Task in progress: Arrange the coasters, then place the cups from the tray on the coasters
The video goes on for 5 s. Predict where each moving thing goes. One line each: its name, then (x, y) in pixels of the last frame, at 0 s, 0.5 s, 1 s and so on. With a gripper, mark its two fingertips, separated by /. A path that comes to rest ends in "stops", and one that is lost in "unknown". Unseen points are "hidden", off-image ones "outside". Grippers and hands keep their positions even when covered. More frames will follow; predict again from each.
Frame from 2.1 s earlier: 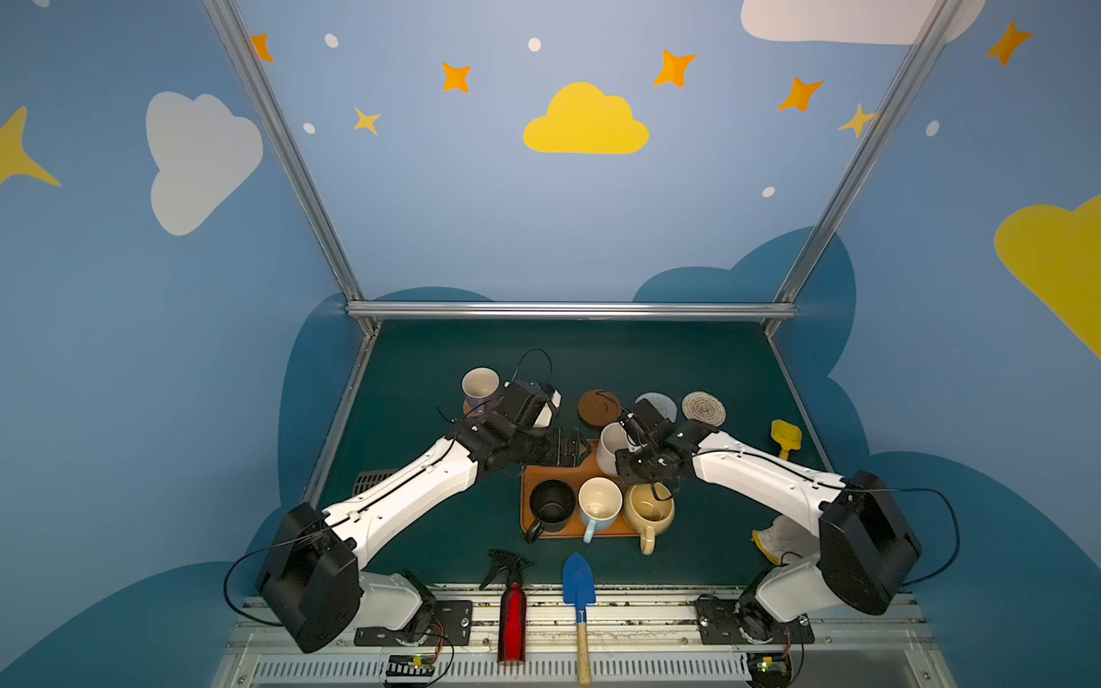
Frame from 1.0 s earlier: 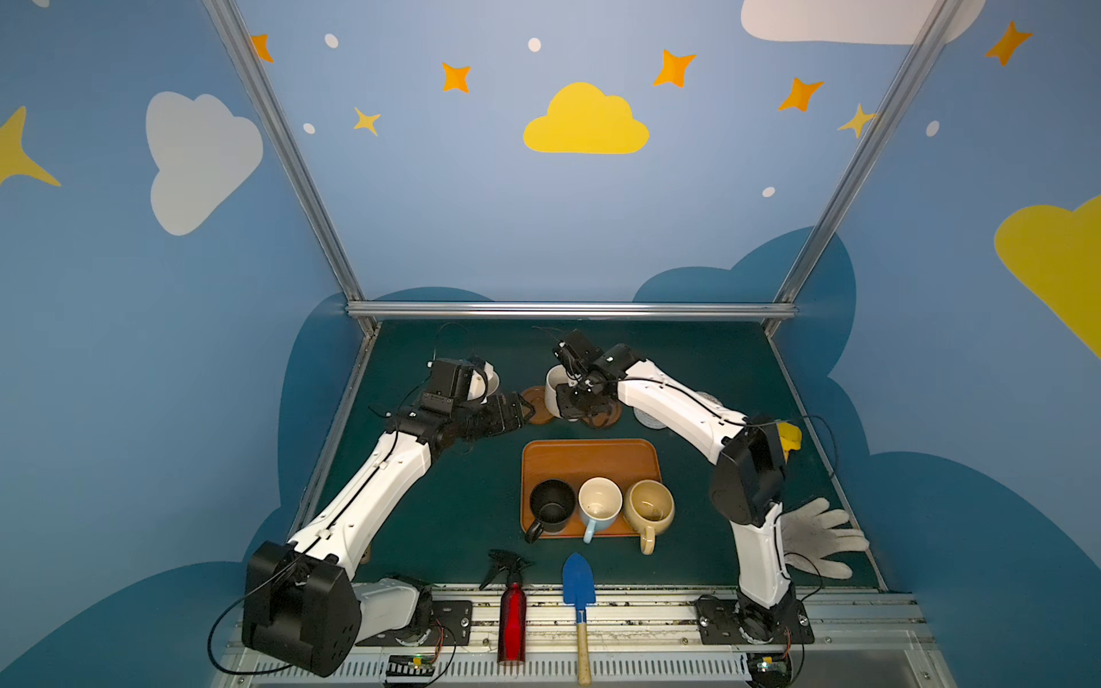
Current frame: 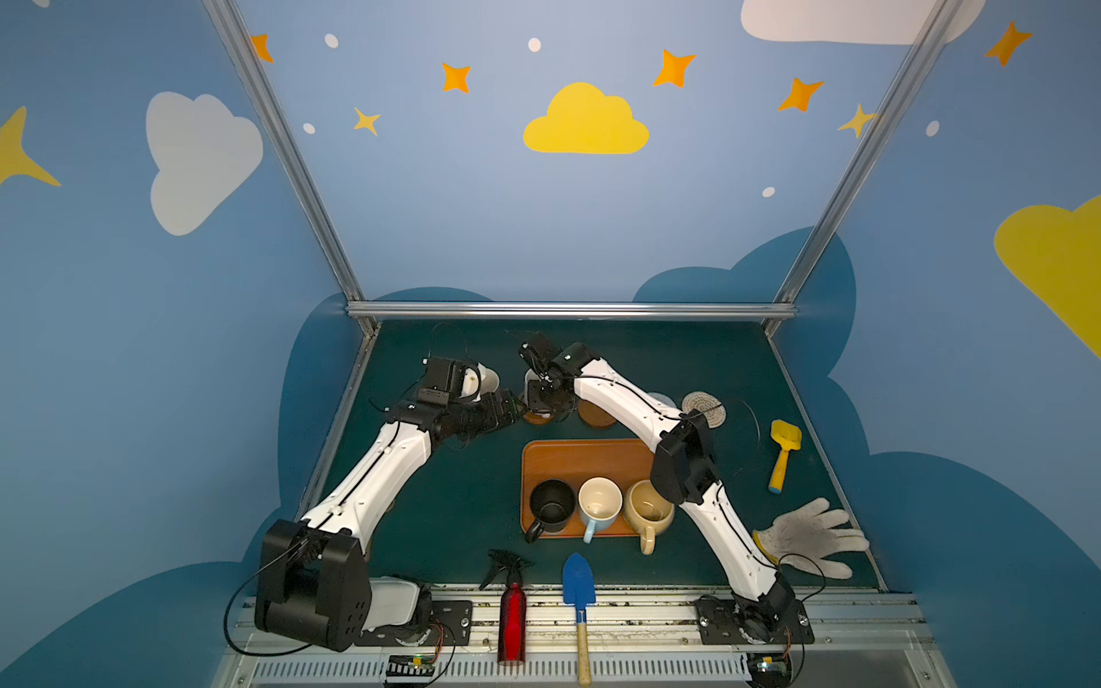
black mug: (550, 506) (550, 506) (550, 506) (550, 506) (550, 506) (550, 506) (550, 506) (550, 506) (549, 505) (545, 502) (563, 472)
robot's left gripper: (491, 423)/(525, 409) (490, 422)/(524, 408) (490, 422)/(524, 408) (488, 423)/(522, 410) (494, 445)/(532, 439) (507, 498)/(549, 508) (511, 518)/(549, 536) (519, 524)/(546, 537) (525, 528)/(538, 534) (528, 528)/(533, 531) (544, 491)/(549, 493)
robot's right gripper: (541, 406)/(547, 406) (537, 410)/(545, 410) (532, 415)/(544, 415) (529, 417)/(553, 416) (539, 408)/(574, 407) (586, 419)/(622, 412) (589, 481)/(617, 464) (587, 487)/(615, 468) (585, 497)/(611, 478) (584, 495)/(610, 476) (603, 466)/(635, 452)

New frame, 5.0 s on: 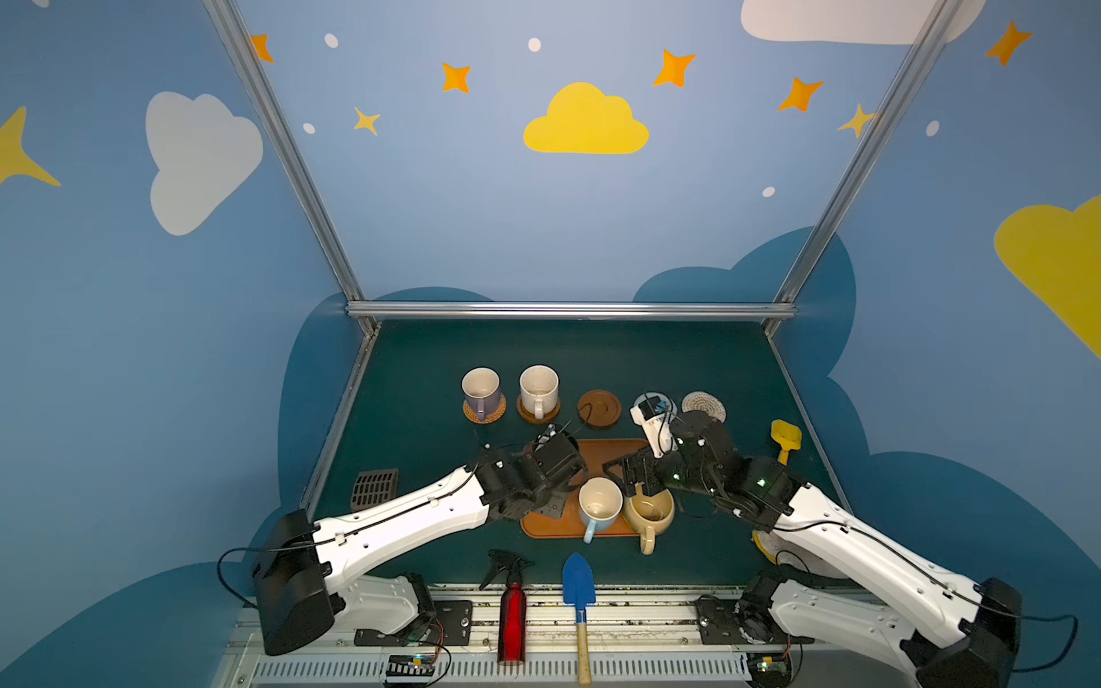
black mug: (564, 470) (594, 413) (603, 394) stops
robot's left gripper: (545, 487)/(551, 489) (574, 434)/(580, 435) (587, 416)/(592, 417) (597, 410)/(602, 411) (596, 413)/(601, 414) (591, 415)/(608, 417) (581, 408)/(620, 412) (571, 424)/(615, 429) (535, 461)/(576, 468) (520, 487)/(561, 491) (514, 492)/(555, 494)
robot's right gripper: (605, 463)/(638, 450) (630, 428)/(665, 426) (647, 419)/(682, 424) (651, 417)/(685, 422) (651, 417)/(685, 423) (650, 418)/(683, 424) (651, 428)/(686, 433) (636, 469)/(669, 461) (622, 521)/(652, 508) (590, 548)/(622, 534) (585, 538)/(619, 526)

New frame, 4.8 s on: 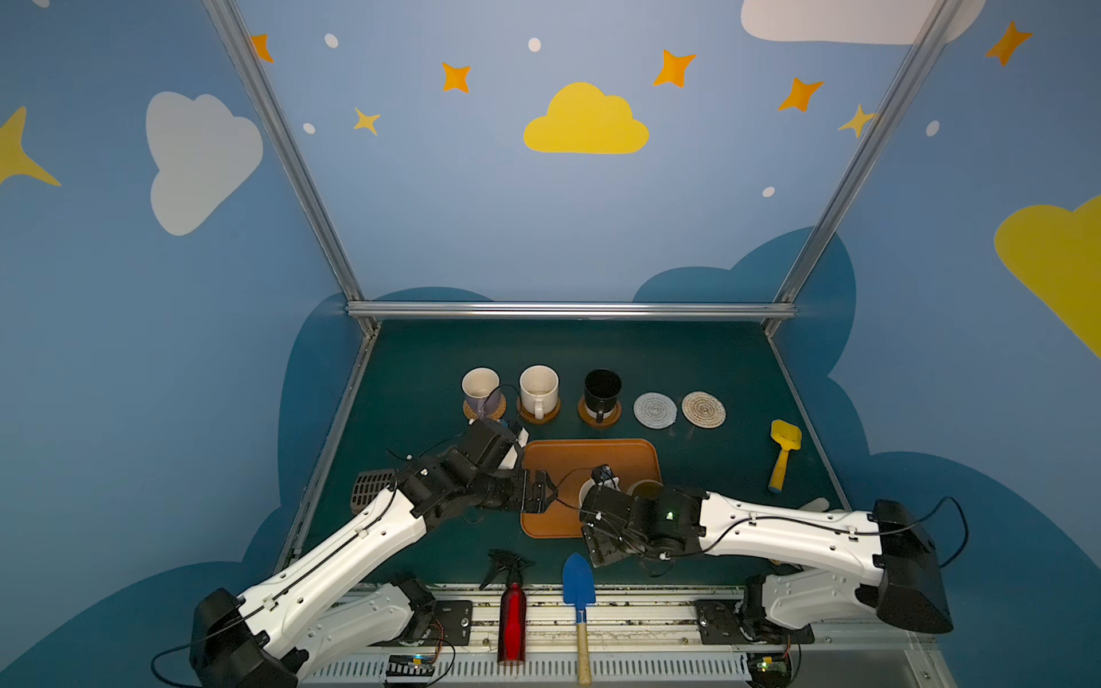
light blue mug: (599, 506) (599, 506) (599, 504) (598, 502) (596, 490) (599, 462) (630, 420) (659, 400) stops
robot's left gripper: (514, 492)/(555, 494) (512, 493)/(554, 495) (516, 493)/(557, 494) (521, 491)/(561, 491) (527, 490)/(565, 489) (538, 472)/(570, 469) (565, 435)/(597, 431) (593, 401)/(631, 399) (610, 400)/(647, 398) stops
robot's right gripper: (589, 541)/(624, 528) (583, 531)/(617, 521) (593, 526)/(613, 521) (598, 526)/(607, 523) (602, 522)/(607, 520) (607, 485)/(612, 483) (636, 441)/(641, 440) (667, 417)/(672, 417) (664, 398)/(669, 398) (665, 402)/(669, 403) (665, 407)/(669, 408)

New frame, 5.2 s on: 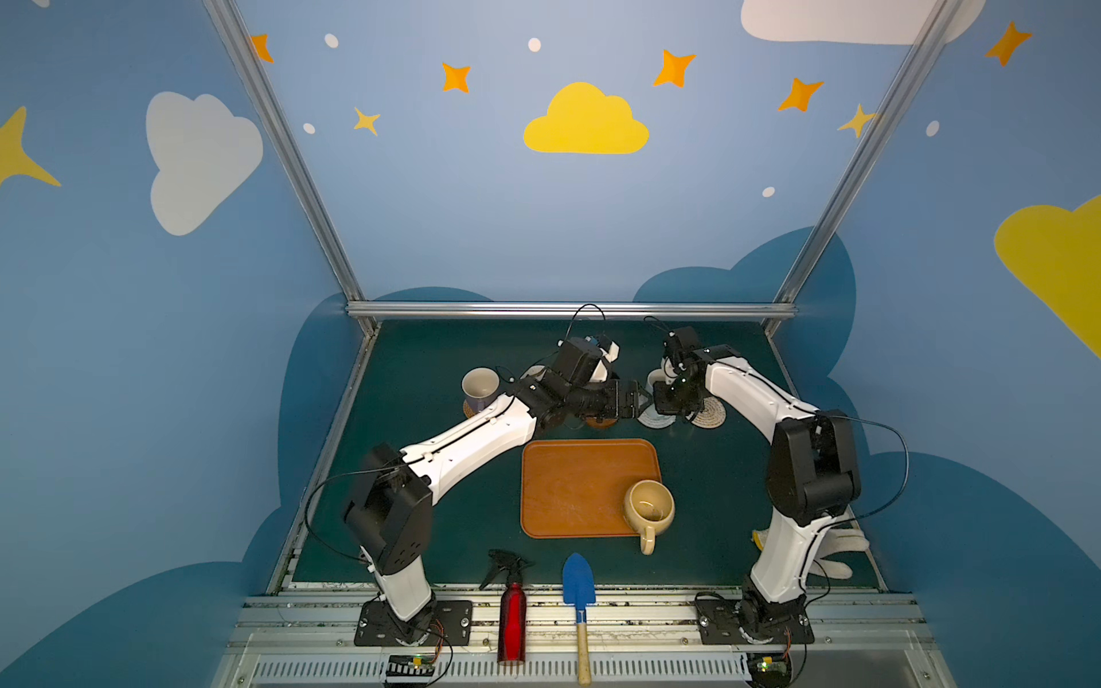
round beige mug: (649, 511) (649, 511) (649, 511) (649, 511) (649, 511) (649, 511) (649, 511) (648, 509) (648, 500) (647, 491) (659, 469)
robot's left gripper: (612, 399)/(650, 398) (611, 403)/(647, 402) (611, 402)/(648, 401) (597, 408)/(636, 412) (579, 449)/(617, 453) (577, 474)/(613, 477) (577, 480)/(613, 482) (577, 483)/(613, 487) (577, 482)/(613, 485) (586, 488)/(621, 489) (592, 477)/(627, 477)
robot's right gripper: (665, 408)/(669, 408) (660, 415)/(672, 415) (654, 411)/(684, 413) (661, 416)/(699, 419) (651, 487)/(688, 485) (643, 537)/(680, 531) (655, 528)/(670, 527) (657, 536)/(671, 534) (660, 531)/(667, 530) (655, 523)/(662, 522) (662, 499)/(669, 498)

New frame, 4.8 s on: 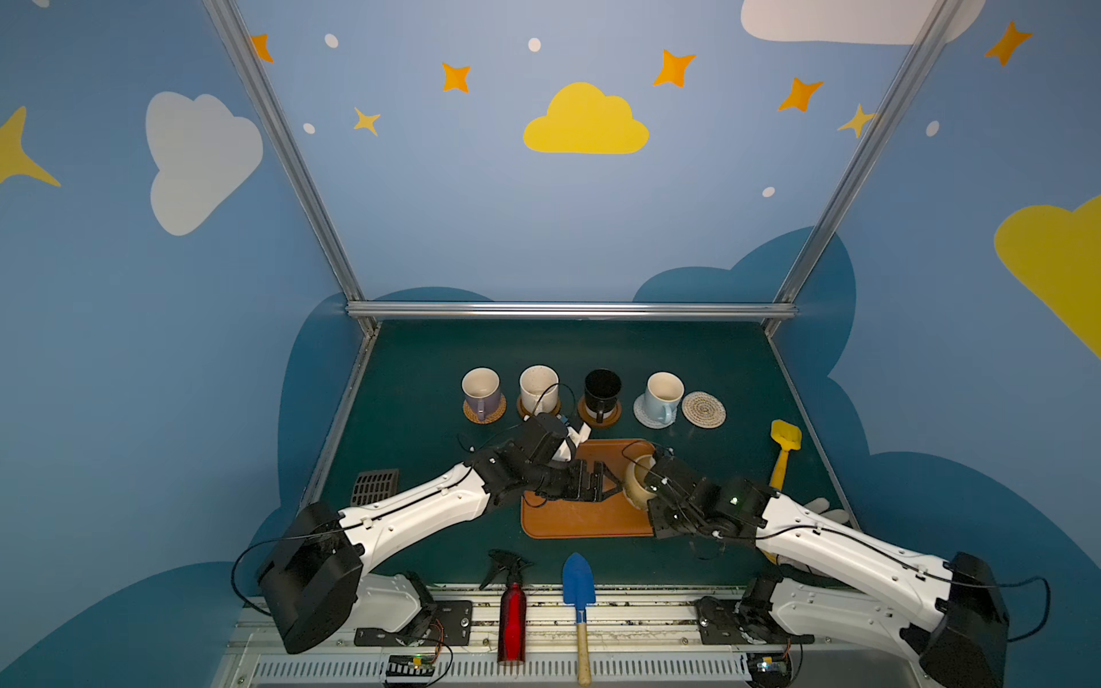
round beige mug: (647, 485) (677, 445) (694, 422) (708, 402) (719, 389) (716, 393) stops
robot's left gripper: (586, 487)/(621, 487) (613, 443)/(648, 445) (643, 413)/(681, 420) (664, 397)/(703, 405) (667, 397)/(706, 405) (665, 397)/(703, 404) (661, 403)/(699, 410) (655, 407)/(692, 412) stops
robot's right gripper: (655, 511)/(662, 510) (681, 472)/(688, 471) (709, 433)/(717, 433) (722, 423)/(729, 425) (718, 405)/(724, 406) (720, 411)/(726, 411) stops

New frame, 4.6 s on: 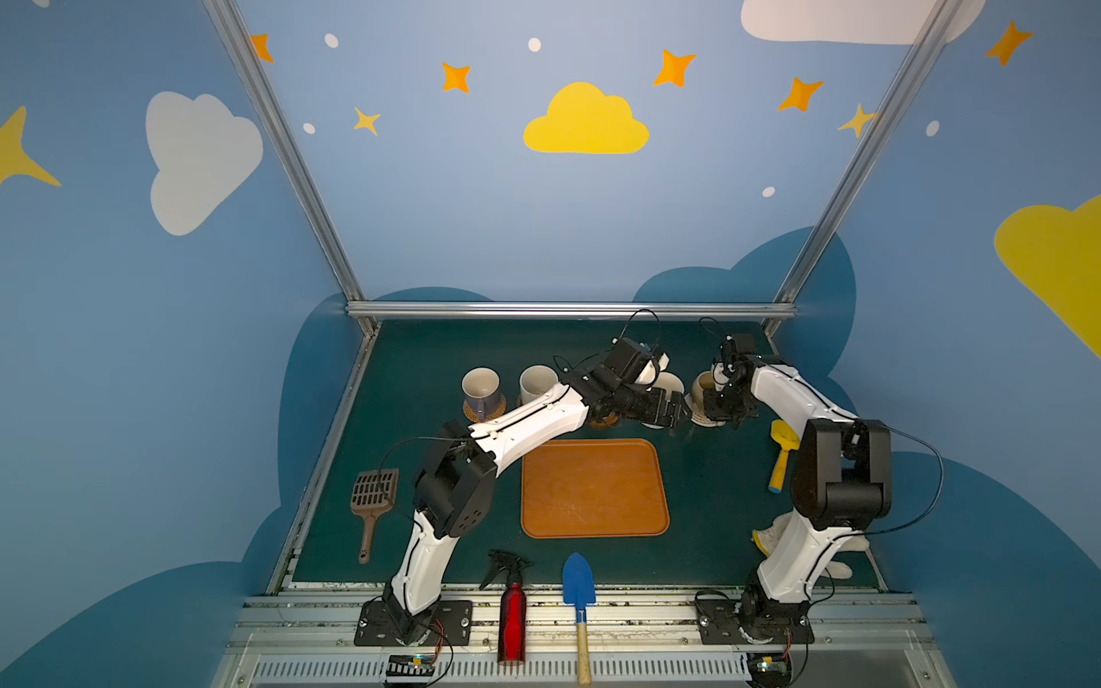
robot's left gripper: (652, 407)/(689, 413) (651, 408)/(688, 413) (650, 409)/(686, 414) (650, 407)/(687, 413) (629, 399)/(668, 405) (541, 418)/(581, 430) (455, 430)/(498, 442) (432, 435)/(474, 441) (425, 421)/(467, 424) stops
robot's right gripper: (717, 413)/(724, 413) (717, 417)/(723, 417) (713, 419)/(726, 419) (702, 416)/(737, 420) (712, 396)/(752, 403) (712, 394)/(752, 400) (703, 438)/(740, 441) (714, 434)/(753, 438) (712, 420)/(749, 423) stops

